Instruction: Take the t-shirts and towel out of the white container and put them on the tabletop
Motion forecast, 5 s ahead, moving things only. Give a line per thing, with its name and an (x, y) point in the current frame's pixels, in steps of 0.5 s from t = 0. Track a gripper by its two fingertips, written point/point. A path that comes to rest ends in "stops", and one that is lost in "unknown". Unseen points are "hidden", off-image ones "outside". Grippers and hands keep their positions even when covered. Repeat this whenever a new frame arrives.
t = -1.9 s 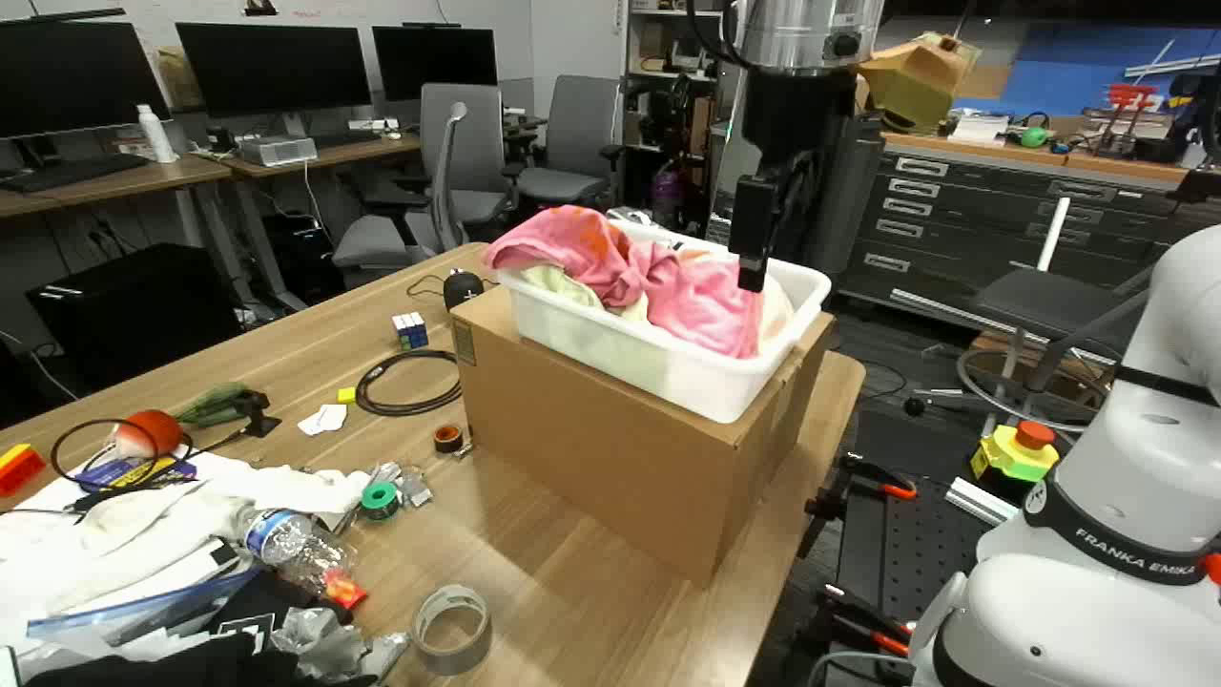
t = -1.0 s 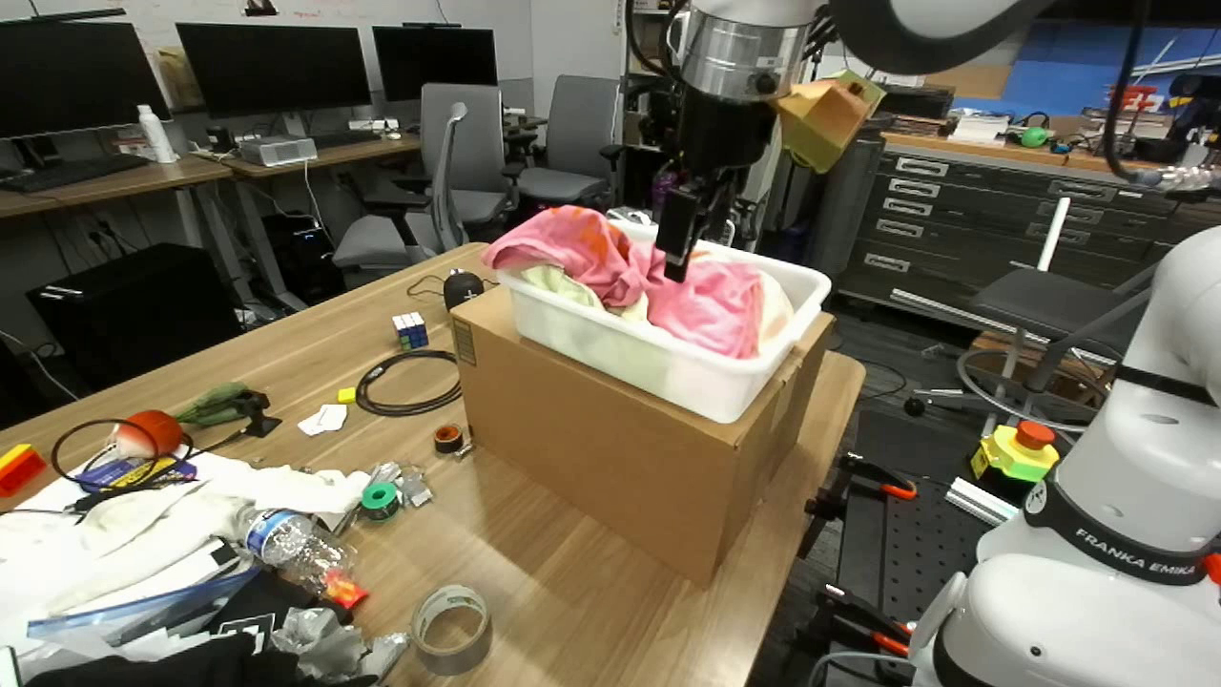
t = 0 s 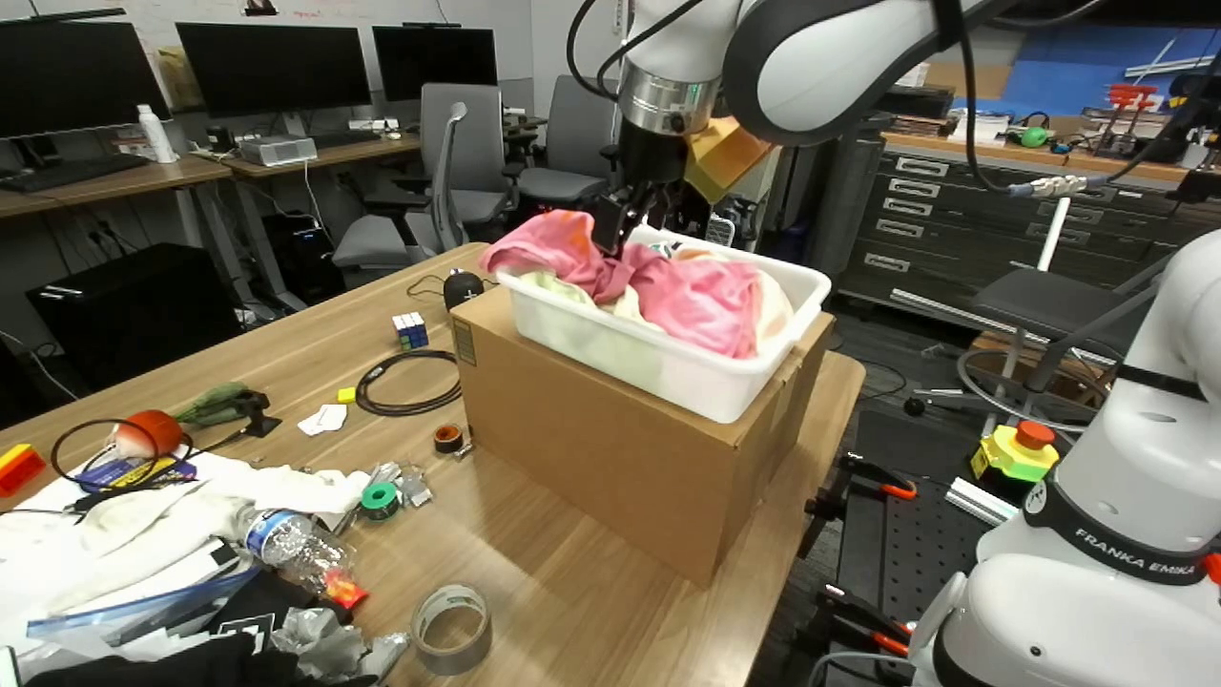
pink t-shirt with orange print: (630, 281) (628, 284) (628, 284) (628, 284) (630, 249) (632, 211) (656, 186) (698, 172) (725, 182) (662, 328) (608, 416)
peach t-shirt: (725, 315) (725, 315) (725, 315) (725, 315) (715, 307) (705, 298) (715, 299) (744, 310) (767, 324) (754, 364) (722, 404)
gripper: (651, 225)/(611, 261) (647, 254)/(604, 285) (649, 262)/(606, 291) (638, 277)/(619, 291) (629, 278)/(624, 281) (633, 200)/(627, 201) (680, 47)/(673, 45) outside (739, 97)/(732, 100) (646, 231)/(640, 238) (591, 310)/(589, 322)

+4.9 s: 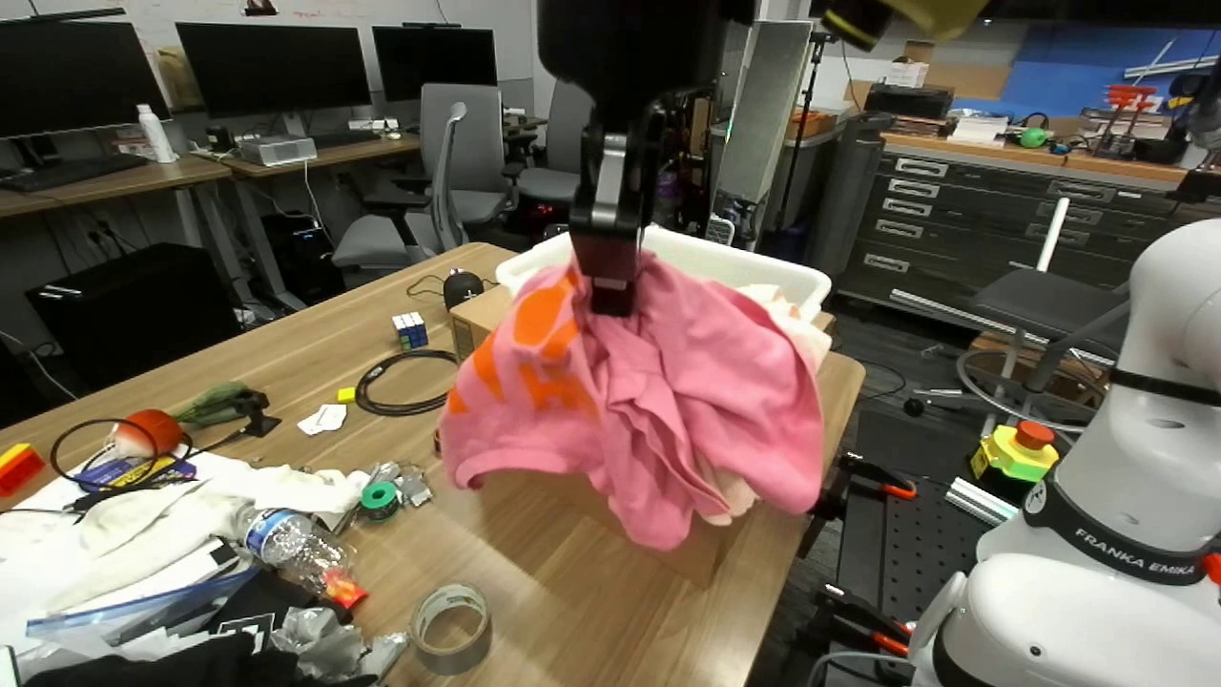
pink t-shirt with orange print: (641, 395) (516, 472) (422, 525) (329, 577) (394, 635) (530, 677) stops
peach t-shirt: (740, 395) (672, 427) hidden hidden hidden hidden hidden hidden hidden hidden hidden
gripper: (611, 290)/(608, 300) (492, 345)/(490, 359) (378, 359)/(370, 371) (263, 375)/(244, 384) (309, 332)/(233, 374) (459, 236)/(380, 296) (591, 215)/(524, 254) (652, 232)/(591, 262) (664, 234)/(616, 265) (660, 239)/(631, 275) (644, 242)/(632, 280)

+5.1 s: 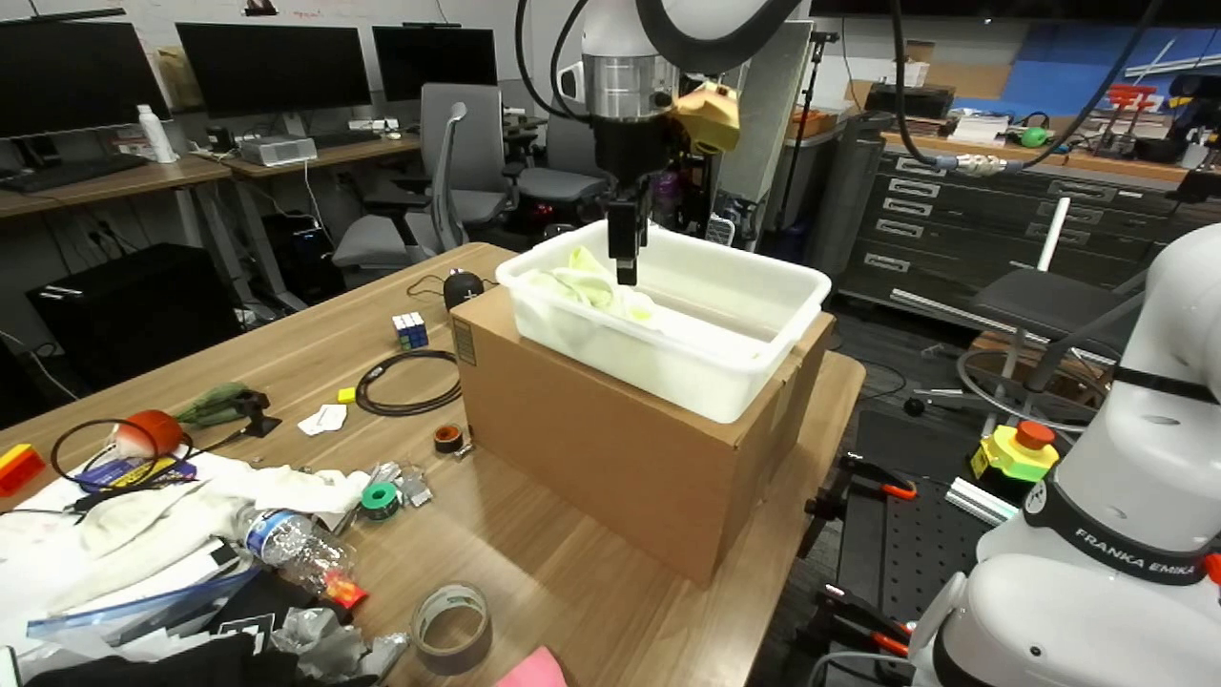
pale green towel: (580, 300) (580, 300) (580, 300) (580, 301) (580, 302) (581, 306) (582, 308) (582, 308) (582, 307) (578, 301) (547, 261)
yellow towel: (645, 317) (645, 317) (647, 318) (649, 320) (652, 321) (657, 324) (662, 326) (664, 325) (665, 324) (662, 319) (637, 285)
gripper: (637, 243)/(627, 281) (622, 256)/(611, 292) (612, 269)/(604, 305) (604, 275)/(601, 310) (597, 284)/(595, 319) (597, 295)/(596, 330) (601, 302)/(598, 338) (605, 305)/(599, 341) (605, 317)/(600, 338) (597, 313)/(594, 323) (577, 255)/(572, 265)

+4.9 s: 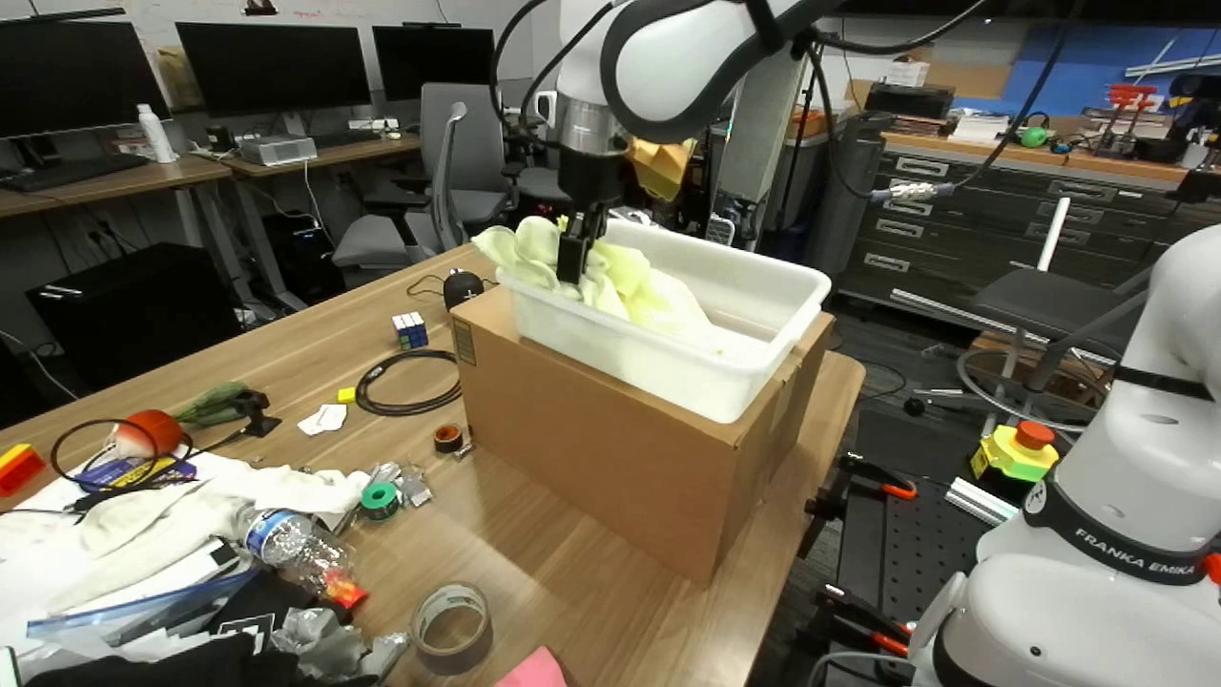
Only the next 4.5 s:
pale green towel: (553, 275) (528, 223) (477, 212) (423, 205) (427, 309) (470, 541) (478, 584) (481, 595) stops
yellow towel: (641, 296) (627, 256) (584, 271) (539, 289) (593, 385) (575, 552) (585, 623) (589, 649) stops
gripper: (582, 275)/(577, 285) (566, 204)/(557, 212) (541, 163)/(525, 165) (495, 187)/(475, 182) (504, 285)/(482, 279) (566, 307)/(518, 305) (608, 274)/(556, 289) (715, 235)/(673, 269) (849, 186)/(825, 230) (834, 145)/(805, 179)

